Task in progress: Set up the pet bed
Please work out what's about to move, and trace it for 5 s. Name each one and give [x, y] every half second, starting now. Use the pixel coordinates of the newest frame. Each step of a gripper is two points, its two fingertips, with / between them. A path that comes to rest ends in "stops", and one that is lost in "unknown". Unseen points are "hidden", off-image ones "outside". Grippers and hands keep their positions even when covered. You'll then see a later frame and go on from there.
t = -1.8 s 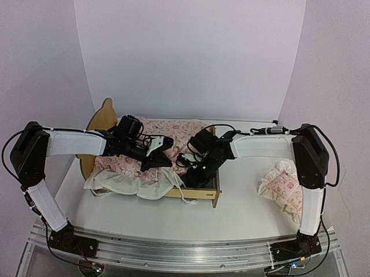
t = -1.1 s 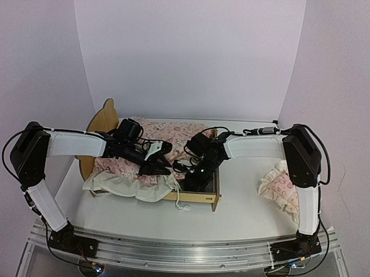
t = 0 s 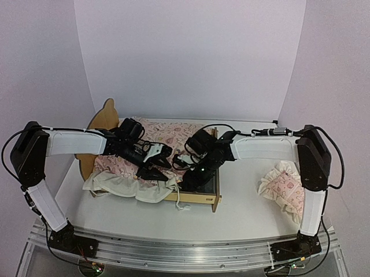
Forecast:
robot's left gripper: [171, 168]/[168, 180] [167, 173]/[167, 173] [166, 178]/[166, 179] [165, 181]/[165, 182] [172, 186]/[172, 186] [185, 180]/[185, 180] [199, 168]/[199, 168] [194, 165]/[193, 179] [177, 157]/[175, 174] [164, 172]/[163, 188] [170, 190]/[167, 204]
robot's right gripper: [183, 191]/[188, 188] [183, 204]/[183, 204] [185, 210]/[186, 210] [192, 194]/[197, 189] [215, 181]/[224, 180] [213, 161]/[215, 161] [208, 153]/[210, 153] [212, 151]/[226, 150] [201, 208]/[212, 201] [189, 206]/[197, 201] [195, 209]/[195, 209]

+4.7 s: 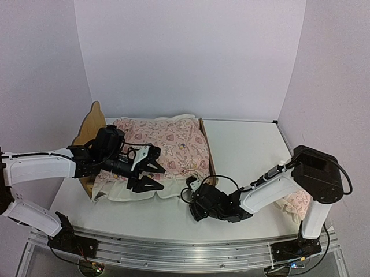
robot's left gripper: [164, 172]/[163, 188] [177, 200]/[173, 214] [188, 204]/[183, 220] [191, 195]/[190, 210] [194, 202]/[192, 211] [196, 205]/[196, 205] [196, 202]/[196, 202] [193, 196]/[193, 196] stops
robot's right gripper: [192, 203]/[193, 203] [193, 211]/[193, 211] [194, 211]/[194, 211] [196, 210]/[196, 210] [196, 206]/[196, 206] [196, 206]/[196, 206] [196, 202]/[201, 201] [204, 191]/[211, 190] [200, 190]/[207, 190] [200, 191]/[205, 191] [204, 190]/[204, 190]

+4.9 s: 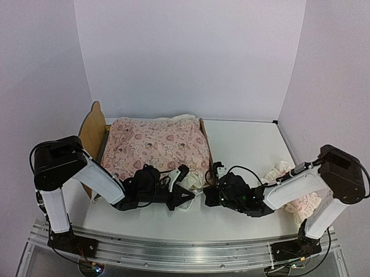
robot's left gripper: [193, 195]/[193, 195] [197, 192]/[197, 192] [201, 201]/[201, 201] [202, 201]/[202, 201] [203, 200]/[203, 200] [203, 199]/[203, 199] [204, 198]/[204, 198] [204, 198]/[204, 198] [196, 191]/[198, 202] [198, 186]/[201, 198] [198, 183]/[200, 192]
robot's right gripper: [204, 190]/[204, 190] [202, 201]/[202, 201] [198, 197]/[198, 197] [203, 198]/[211, 194] [210, 200]/[217, 197] [201, 199]/[206, 198] [205, 197]/[209, 196] [207, 198]/[207, 198] [211, 187]/[211, 187] [211, 191]/[211, 191] [211, 193]/[211, 193]

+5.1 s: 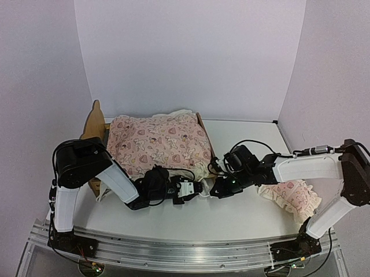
robot's left gripper: [198, 183]/[199, 192] [199, 180]/[200, 191] [204, 178]/[203, 186] [203, 183]/[203, 187] [201, 184]/[201, 184] [194, 188]/[194, 188] [187, 194]/[187, 194] [183, 201]/[183, 201] [185, 202]/[185, 202] [194, 200]/[194, 200] [194, 201]/[194, 201]
robot's right gripper: [211, 193]/[211, 193] [210, 192]/[210, 192] [209, 192]/[209, 192] [209, 189]/[209, 189] [211, 186]/[211, 186] [221, 162]/[221, 162] [224, 148]/[224, 148] [228, 152]/[228, 152] [230, 169]/[230, 169] [225, 195]/[225, 195] [223, 179]/[223, 179]

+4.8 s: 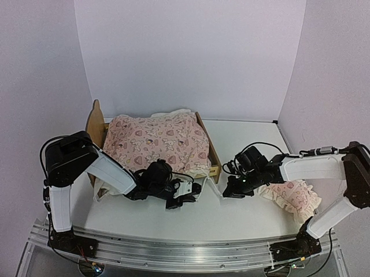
pink patterned mattress with cream ruffle and ties: [154, 152] [155, 152] [156, 153] [156, 153] [156, 153] [156, 154] [156, 154] [161, 150] [162, 151] [163, 151] [159, 151]
robot's left gripper: [194, 201]/[194, 201] [195, 202]/[195, 202] [195, 202]/[194, 211] [191, 205]/[189, 215] [173, 180]/[171, 196] [131, 163]/[136, 179] [124, 174]/[127, 187] [130, 172]/[130, 172] [132, 172]/[132, 172] [133, 171]/[133, 171] [137, 163]/[137, 163]
robot's right gripper: [224, 195]/[224, 195] [219, 154]/[219, 154] [226, 176]/[226, 176] [228, 201]/[237, 203] [221, 168]/[234, 169] [206, 174]/[216, 174] [208, 173]/[208, 173] [221, 166]/[222, 165] [219, 176]/[229, 174] [173, 188]/[185, 184] [124, 185]/[136, 181]

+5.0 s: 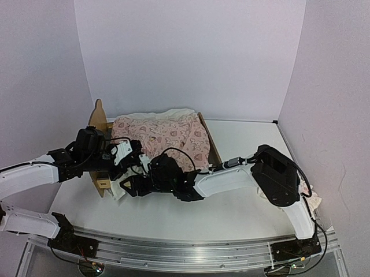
wooden pet bed frame: [153, 149] [152, 149] [152, 149] [152, 149] [152, 149] [153, 149] [153, 149] [153, 149] [153, 149] [153, 149] [165, 151]
pink patterned mattress with cream ruffle and ties: [159, 151] [155, 151] [155, 151] [155, 151] [156, 151] [158, 152] [160, 152] [161, 152] [162, 152] [163, 153] [173, 155]
robot's left gripper: [137, 163]/[137, 163] [133, 161]/[135, 166] [125, 166]/[127, 172] [119, 169]/[123, 180] [117, 172]/[122, 183] [116, 171]/[121, 183] [111, 178]/[115, 189] [109, 159]/[117, 163] [108, 165]/[116, 166] [81, 105]/[96, 111] [88, 110]/[102, 116]
robot's right gripper: [121, 185]/[133, 181] [122, 182]/[125, 181] [159, 183]/[169, 179] [195, 182]/[205, 180] [209, 173]/[209, 173] [226, 168]/[227, 168] [222, 169]/[233, 167] [202, 165]/[214, 162] [217, 136]/[231, 135] [211, 148]/[219, 148] [231, 158]/[233, 158]

